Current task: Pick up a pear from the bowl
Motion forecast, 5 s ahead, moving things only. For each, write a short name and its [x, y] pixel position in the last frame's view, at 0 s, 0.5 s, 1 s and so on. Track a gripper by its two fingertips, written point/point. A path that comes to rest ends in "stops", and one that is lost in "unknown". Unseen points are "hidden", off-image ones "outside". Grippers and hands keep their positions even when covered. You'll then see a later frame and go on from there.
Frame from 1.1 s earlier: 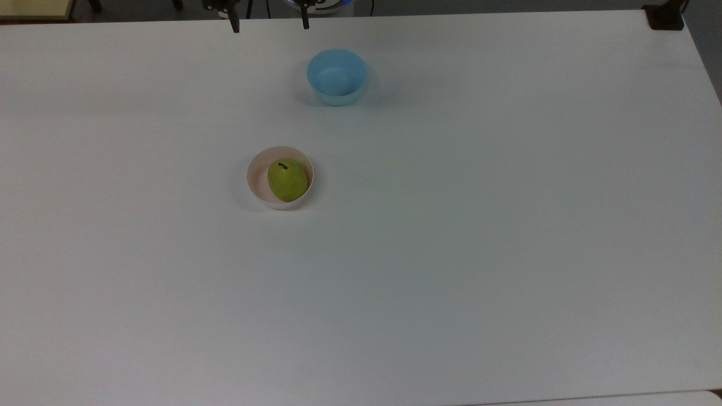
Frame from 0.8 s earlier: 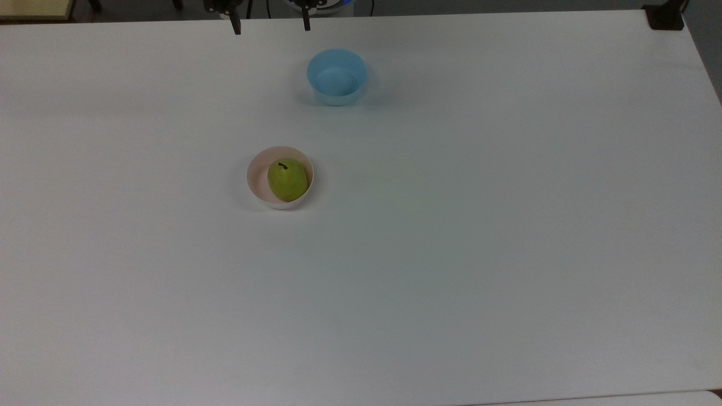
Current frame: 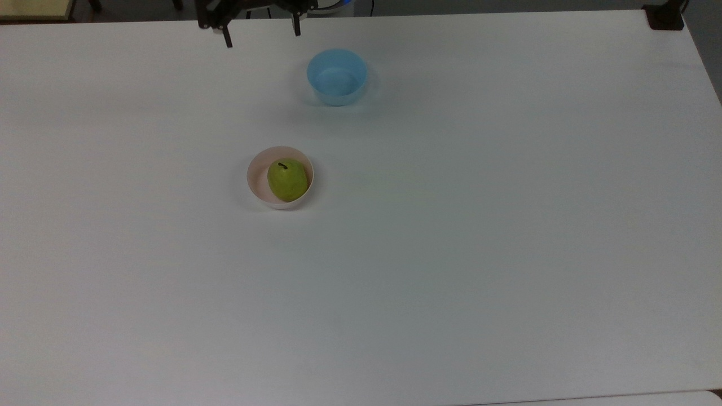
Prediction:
green pear: [288, 179] [288, 179] [288, 179] [288, 180] [288, 169] [285, 125] [237, 106] [148, 146] [134, 182] [135, 192] [134, 192]
gripper: [232, 46]/[293, 36] [230, 130]/[286, 115] [259, 174]/[309, 161] [271, 181]/[306, 172] [274, 183]/[301, 175] [267, 127]/[300, 119] [218, 101]/[252, 96] [129, 140]/[162, 137] [115, 186]/[145, 183] [116, 189]/[146, 187] [96, 161]/[153, 157]

